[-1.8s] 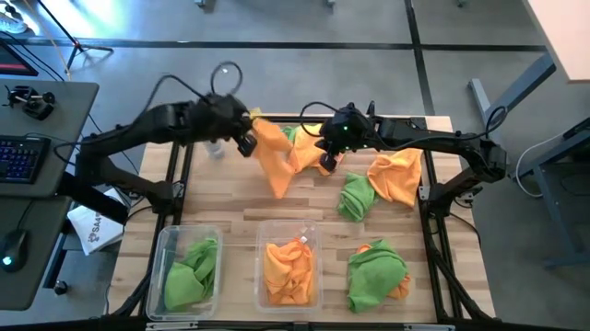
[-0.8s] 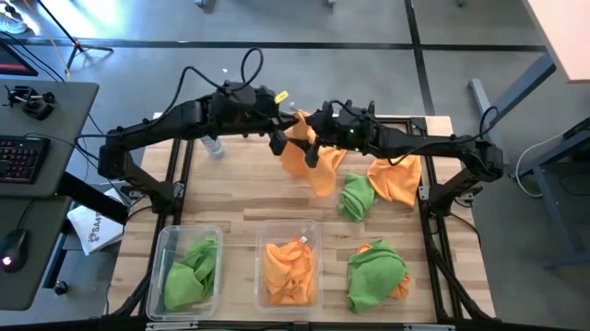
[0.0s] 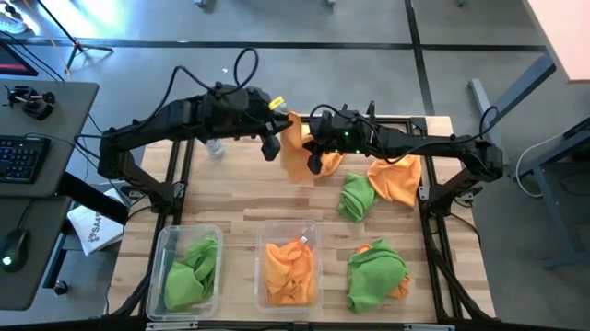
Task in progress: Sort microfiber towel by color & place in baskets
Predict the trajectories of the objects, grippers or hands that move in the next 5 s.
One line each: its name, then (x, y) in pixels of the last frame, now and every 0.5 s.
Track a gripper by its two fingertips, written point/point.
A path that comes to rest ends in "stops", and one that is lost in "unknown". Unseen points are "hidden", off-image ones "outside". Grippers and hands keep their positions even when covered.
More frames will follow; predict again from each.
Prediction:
orange microfiber towel: (297, 147) (302, 153) (303, 171) (286, 231) (283, 251) (283, 261) (284, 271) (288, 274) stops
robot's left gripper: (290, 118)/(291, 121) (262, 145)/(264, 151) (234, 163)/(236, 168) (224, 183)/(225, 188) (224, 192)/(225, 197) stops
robot's right gripper: (294, 142)/(294, 141) (303, 139)/(303, 139) (304, 157)/(304, 157) (285, 211)/(285, 211) (283, 247)/(283, 247) (282, 248)/(282, 248) (283, 264)/(283, 264) (284, 270)/(284, 270) (288, 274)/(288, 273) (284, 274)/(286, 269) (285, 269)/(287, 262)

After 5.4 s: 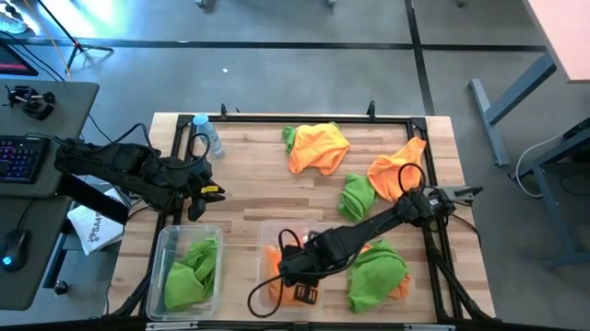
robot's left gripper: (225, 193)/(225, 198) (225, 193)/(225, 198) (225, 193)/(225, 198) (225, 193)/(225, 198) (225, 193)/(225, 198) (226, 191)/(226, 197) (231, 185)/(232, 190) (250, 189)/(250, 195) (275, 178)/(277, 183) (295, 152)/(296, 152) (296, 154)/(299, 156)
robot's right gripper: (304, 276)/(306, 269) (300, 280)/(301, 272) (301, 272)/(302, 264) (326, 262)/(329, 254) (331, 268)/(334, 264) (332, 260)/(332, 260) (359, 228)/(359, 228) (376, 237)/(376, 237) (382, 236)/(382, 236) (378, 230)/(378, 230) (374, 224)/(374, 224)

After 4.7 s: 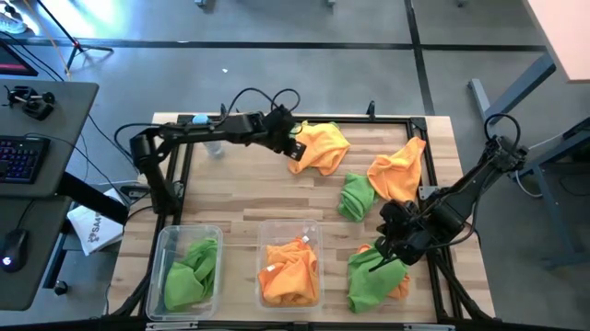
orange microfiber towel: (318, 148) (318, 148) (318, 148) (318, 148) (319, 148) (321, 148) (315, 144) (309, 140) (301, 147) (292, 159) (270, 186)
robot's left gripper: (296, 149)/(297, 150) (294, 152)/(298, 154) (289, 155)/(293, 157) (292, 164)/(296, 166) (296, 169)/(300, 171) (299, 167)/(303, 169) (303, 171)/(303, 171) (299, 127)/(299, 127) (287, 82)/(287, 82) (279, 110)/(279, 110) (260, 149)/(260, 149)
robot's right gripper: (377, 229)/(377, 229) (374, 224)/(374, 224) (374, 223)/(374, 223) (374, 223)/(374, 223) (374, 223)/(374, 223) (374, 223)/(374, 223) (374, 223)/(374, 223) (373, 219)/(373, 219) (370, 216)/(370, 216) (369, 217)/(369, 217) (365, 220)/(365, 220)

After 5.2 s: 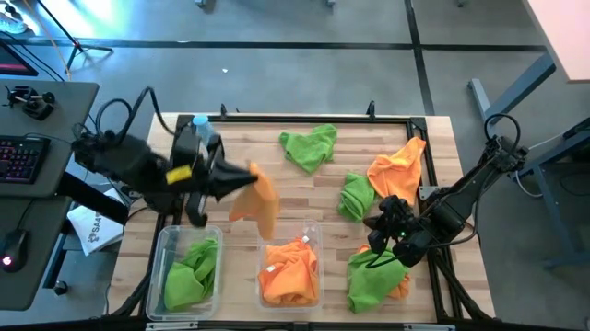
orange microfiber towel: (257, 200) (268, 245) (282, 267) (289, 269) stops
robot's left gripper: (258, 175)/(258, 175) (254, 222)/(254, 222) (279, 226)/(279, 226) (282, 293)/(282, 293) (292, 274)/(292, 274) (294, 283)/(294, 283) (296, 275)/(296, 275) (294, 276)/(294, 276) (294, 276)/(294, 277) (302, 271)/(303, 276) (300, 266)/(301, 272)
robot's right gripper: (363, 222)/(363, 221) (357, 232)/(357, 232) (352, 239)/(352, 239) (351, 241)/(351, 241) (350, 240)/(350, 240) (348, 242)/(348, 242) (348, 242)/(348, 242) (348, 242)/(348, 242) (348, 242)/(348, 242) (349, 248)/(349, 248) (352, 251)/(352, 251)

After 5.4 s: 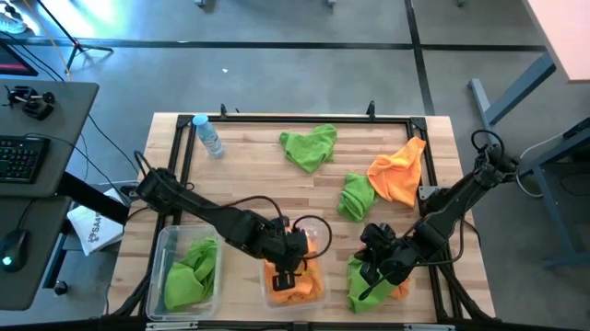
green microfiber towel: (374, 276) (374, 276) (374, 276) (373, 276) (370, 274) (363, 268) (358, 256) (351, 225) (329, 191) (295, 184) (289, 190)
orange microfiber towel: (381, 274) (381, 274) (381, 274) (381, 274) (380, 275) (377, 278) (373, 288) (367, 276) stops
robot's left gripper: (297, 256)/(297, 262) (284, 256)/(285, 261) (284, 255)/(284, 260) (285, 251)/(285, 257) (286, 249)/(286, 255) (287, 245)/(288, 251) (285, 229)/(285, 235) (284, 196)/(284, 202) (269, 162)/(269, 168) (274, 151)/(275, 158) (291, 160)/(292, 176)
robot's right gripper: (355, 257)/(355, 256) (353, 260)/(357, 251) (372, 274)/(374, 263) (380, 274)/(382, 263) (380, 272)/(381, 266) (378, 268)/(378, 268) (379, 251)/(379, 251) (363, 214)/(363, 214) (338, 175)/(338, 175) (301, 164)/(301, 164) (291, 172)/(291, 172)

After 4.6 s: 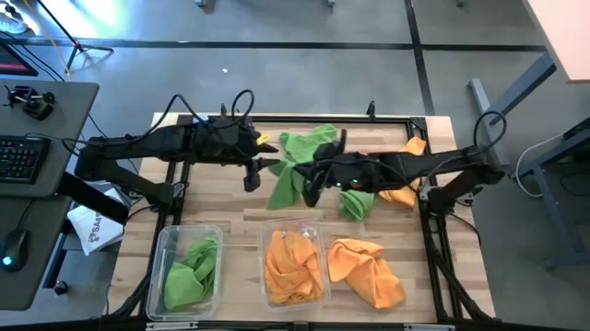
green microfiber towel: (289, 182) (287, 190) (280, 187) (256, 193) (203, 241) (182, 275) (187, 277) (183, 273) stops
robot's left gripper: (278, 152)/(279, 160) (295, 164)/(295, 180) (295, 173)/(295, 179) (268, 169)/(268, 169) (209, 214)/(209, 214) (182, 280)/(182, 280) (197, 268)/(197, 268) (195, 272)/(195, 272) (201, 273)/(201, 273) (204, 270)/(204, 271) (196, 268)/(195, 275)
robot's right gripper: (295, 167)/(295, 167) (288, 174)/(288, 174) (286, 175)/(286, 175) (298, 187)/(301, 180) (322, 203)/(325, 198) (325, 208)/(328, 202) (325, 210)/(327, 204) stops

